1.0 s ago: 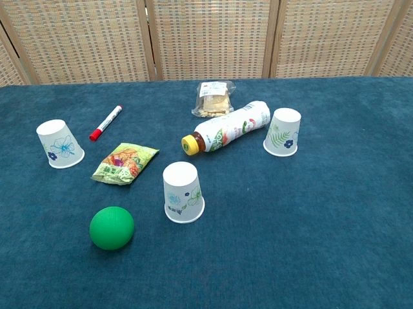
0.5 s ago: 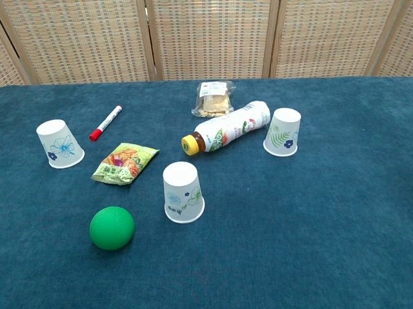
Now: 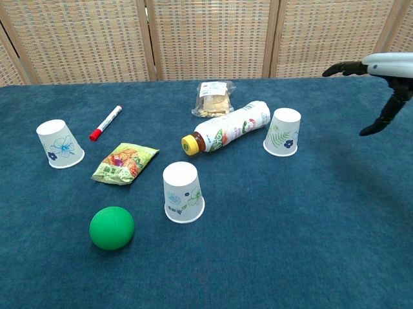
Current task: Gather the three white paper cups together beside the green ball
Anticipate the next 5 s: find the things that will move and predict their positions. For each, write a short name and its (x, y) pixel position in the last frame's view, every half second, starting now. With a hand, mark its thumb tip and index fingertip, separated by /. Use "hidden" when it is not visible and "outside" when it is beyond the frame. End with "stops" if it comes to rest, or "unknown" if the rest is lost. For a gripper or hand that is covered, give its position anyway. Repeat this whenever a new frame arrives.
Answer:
white paper cup with green fern print: (283, 132) (283, 132) (283, 133) (280, 131) (263, 171) (232, 186) (220, 178) stops
left robot hand: outside outside outside outside outside outside outside outside (1, 138)/(38, 66) (41, 146)/(80, 91) (41, 150)/(70, 111)
right robot hand: (361, 134)/(323, 75) (315, 137)/(286, 99) (288, 138)/(272, 115) (279, 133)/(270, 114) (267, 177)/(246, 154) (233, 193)/(214, 171) (238, 188)/(190, 137) (267, 164)/(212, 94) outside outside outside

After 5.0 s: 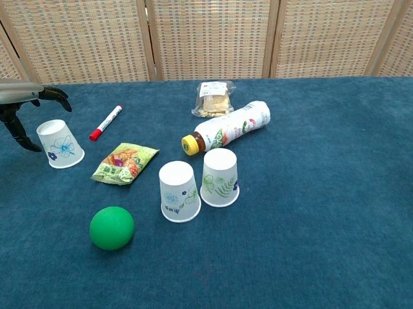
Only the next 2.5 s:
white paper cup with large blue flower: (61, 144) (60, 142) (82, 127) (149, 118) (189, 136) (200, 145)
left robot hand: (41, 150)/(70, 111) (54, 147)/(67, 126) (76, 133)/(87, 110) (141, 124)/(158, 99) (184, 143)/(203, 118) (195, 150)/(241, 100)

